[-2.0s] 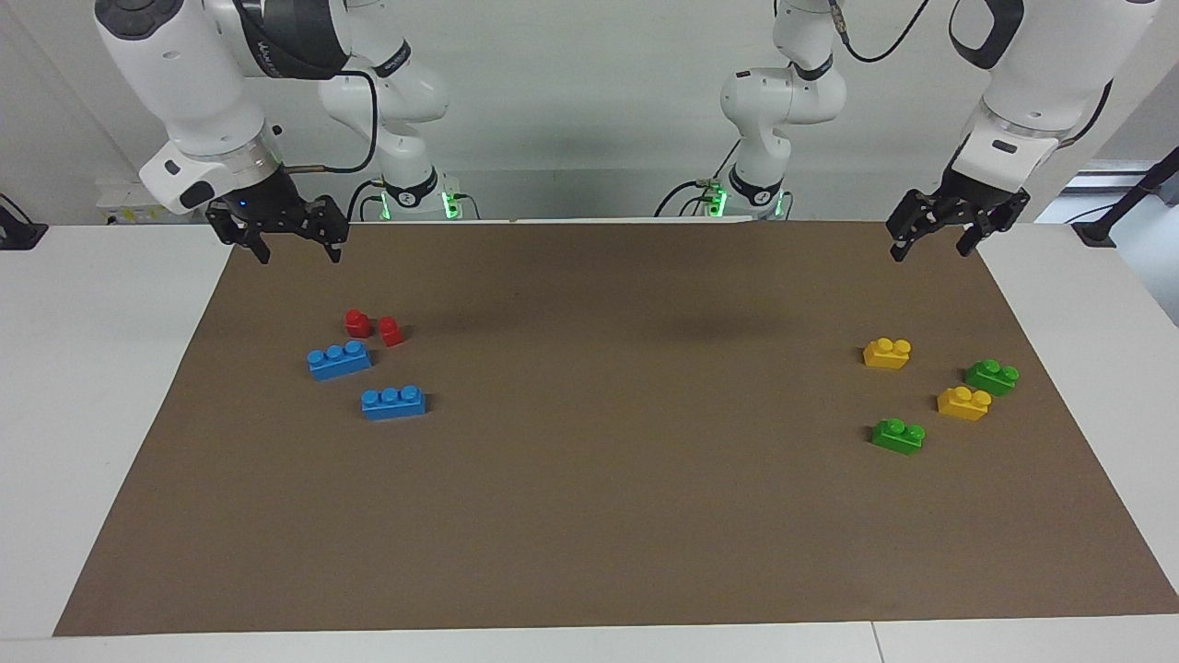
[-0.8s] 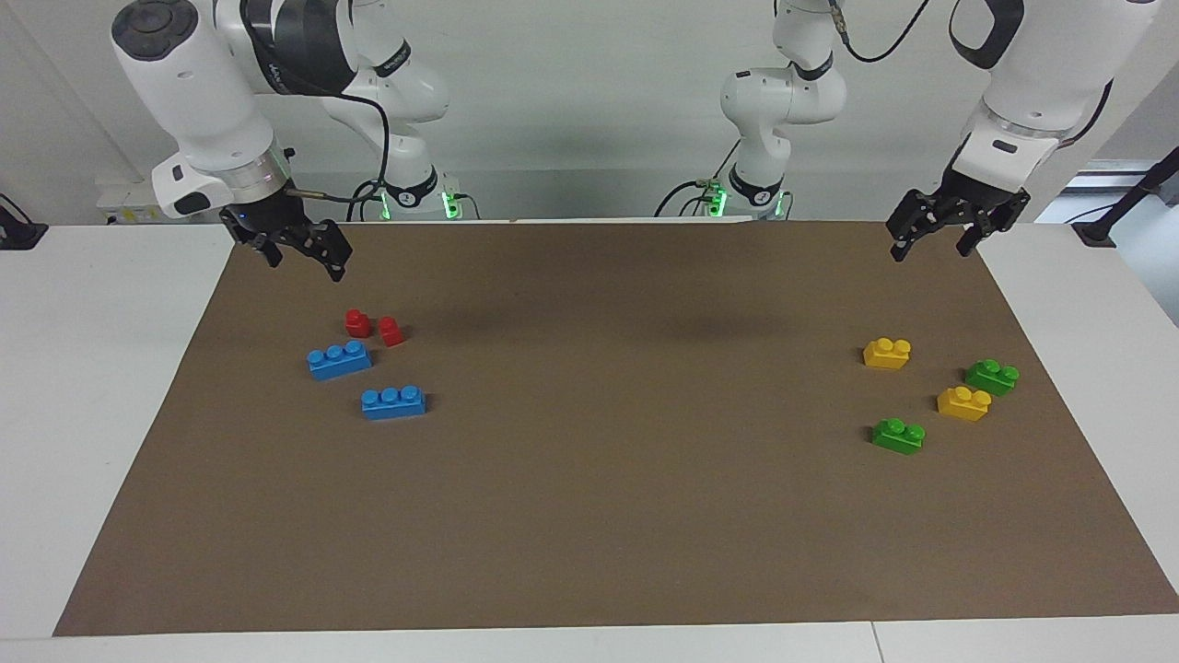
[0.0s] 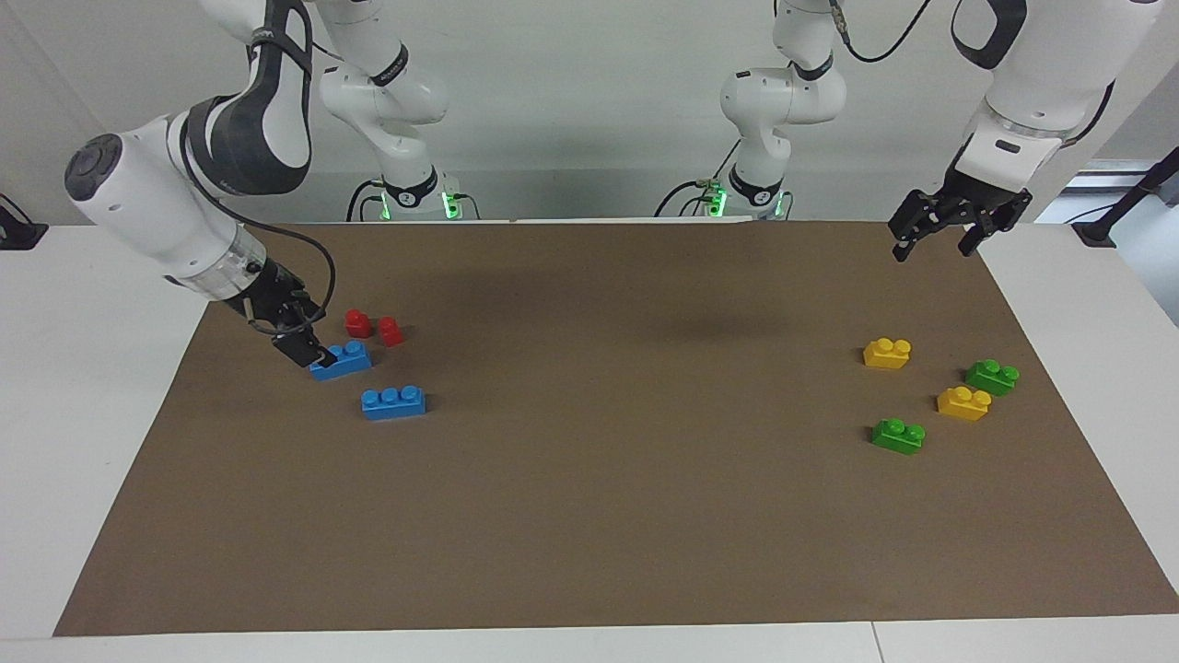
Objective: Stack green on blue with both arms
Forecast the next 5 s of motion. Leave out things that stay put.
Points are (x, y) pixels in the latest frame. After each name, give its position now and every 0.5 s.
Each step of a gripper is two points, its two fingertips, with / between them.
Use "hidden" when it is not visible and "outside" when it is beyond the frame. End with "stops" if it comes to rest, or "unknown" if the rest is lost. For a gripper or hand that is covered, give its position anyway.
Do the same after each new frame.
long blue brick: (392, 402) (392, 402) (392, 402) (392, 402) (392, 402) (392, 401) (394, 393) (411, 394) (503, 383) (580, 371) (614, 367)
green brick: (897, 436) (897, 436) (897, 436) (897, 436) (897, 436) (897, 436) (897, 436) (897, 436) (896, 436) (892, 432) (855, 407)
robot's left gripper: (904, 256)/(965, 250) (907, 257)/(967, 251) (913, 278)/(964, 262) (926, 334)/(946, 301) (929, 408)/(936, 368) (925, 436)/(927, 393) (924, 453)/(924, 410) (916, 457)/(913, 414) (912, 452)/(910, 426) (911, 451)/(911, 436) (883, 413)/(881, 397)
robot's right gripper: (321, 318)/(332, 360) (353, 357)/(357, 402) (359, 368)/(362, 415) (364, 372)/(367, 418) (370, 373)/(371, 418) (374, 379)/(373, 419) (376, 393)/(376, 409) (382, 397)/(382, 414) (483, 382)/(484, 399) (557, 371)/(560, 387) (593, 365)/(595, 381)

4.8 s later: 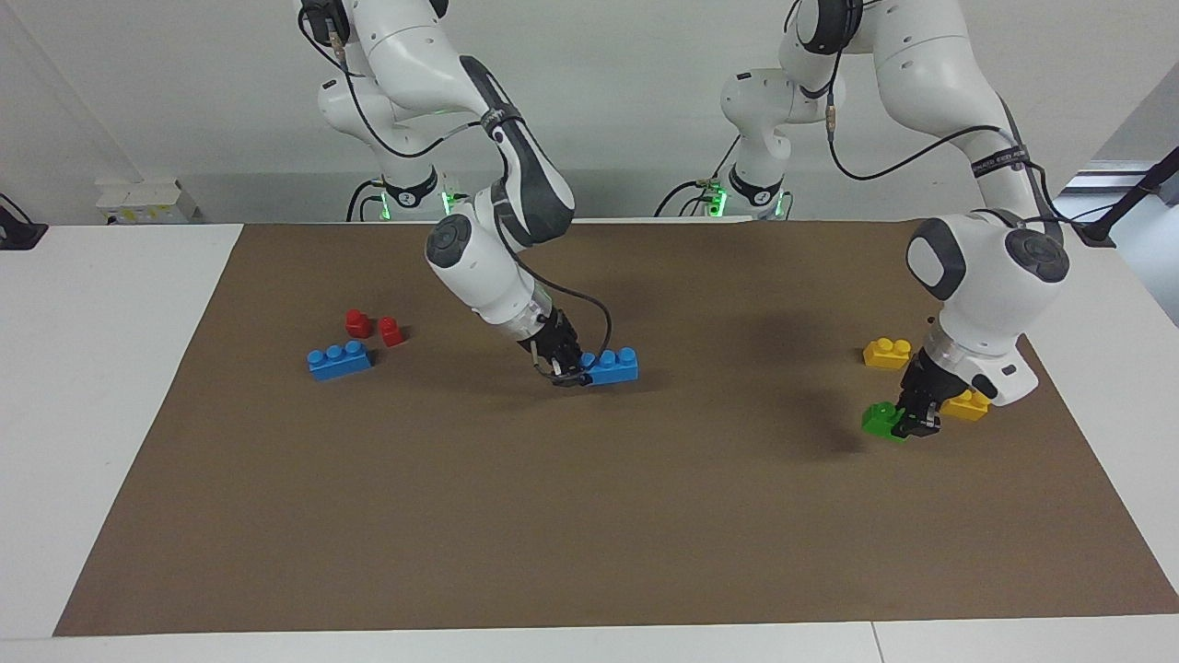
green brick: (886, 420) (793, 382) (705, 352) (672, 349) (648, 347) (642, 348) (640, 352) (637, 355) (633, 357) (615, 359) (615, 359)
robot's left gripper: (900, 431)/(899, 415) (823, 387)/(821, 370) (720, 365)/(719, 348) (673, 356)/(671, 341) (661, 357)/(660, 342) (650, 356)/(648, 341) (651, 362)/(649, 348) (646, 361)/(644, 347) (646, 366)/(643, 352) (679, 383)/(670, 344) (792, 399)/(789, 356)
robot's right gripper: (587, 366)/(589, 382) (601, 367)/(603, 382) (608, 365)/(609, 381) (606, 365)/(607, 380) (605, 365)/(606, 380) (605, 365)/(606, 380) (605, 365)/(606, 380) (605, 365)/(606, 380) (605, 365)/(605, 380) (582, 364)/(581, 401) (516, 366)/(512, 414)

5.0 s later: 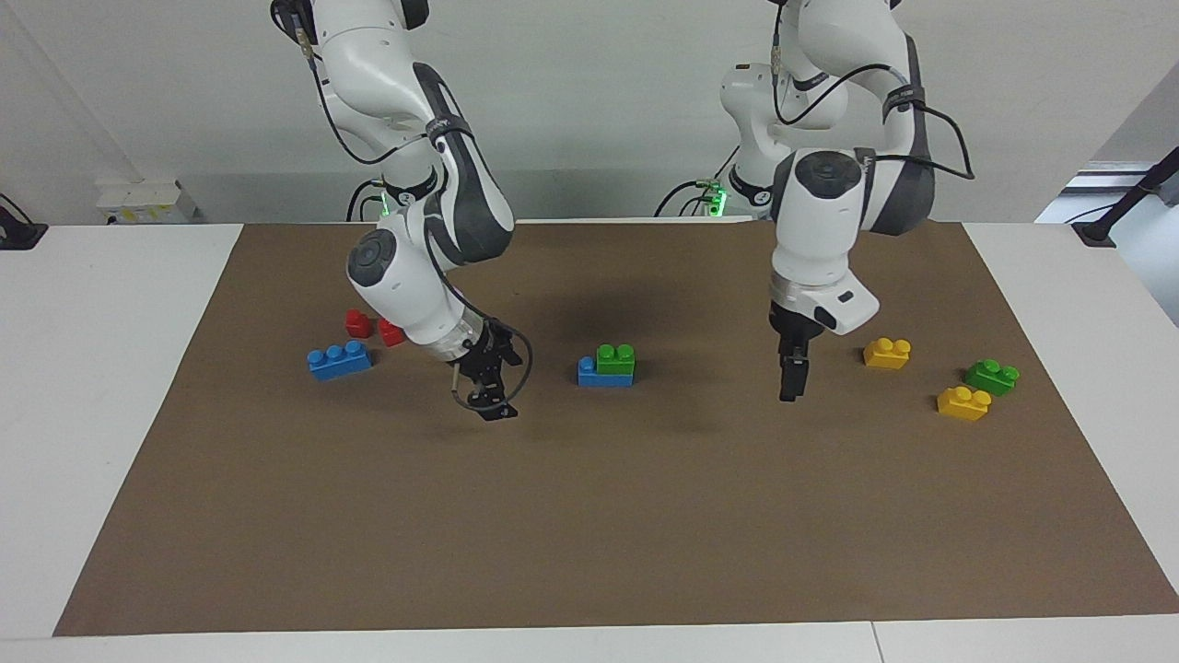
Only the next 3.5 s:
robot's left gripper: (786, 398)/(782, 355) (873, 397)/(895, 360) (904, 357)/(955, 337) (897, 311)/(955, 298) (889, 284)/(951, 276) (887, 273)/(950, 266) stops
robot's right gripper: (521, 367)/(516, 414) (412, 325)/(437, 360) (306, 269)/(362, 277) (281, 266)/(343, 270) stops

